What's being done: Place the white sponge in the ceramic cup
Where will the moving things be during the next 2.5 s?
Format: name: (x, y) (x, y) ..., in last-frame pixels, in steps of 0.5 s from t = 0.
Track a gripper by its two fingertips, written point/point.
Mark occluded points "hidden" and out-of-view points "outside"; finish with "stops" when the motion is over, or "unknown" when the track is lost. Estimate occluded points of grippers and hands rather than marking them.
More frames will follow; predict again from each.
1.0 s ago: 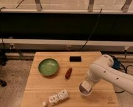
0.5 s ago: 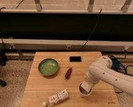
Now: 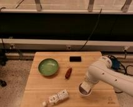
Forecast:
robot's right gripper: (90, 85)/(85, 81) (89, 83)/(88, 82) (90, 86)/(84, 82) (94, 90)/(80, 79) (94, 91)/(79, 79) (95, 89)/(80, 77)

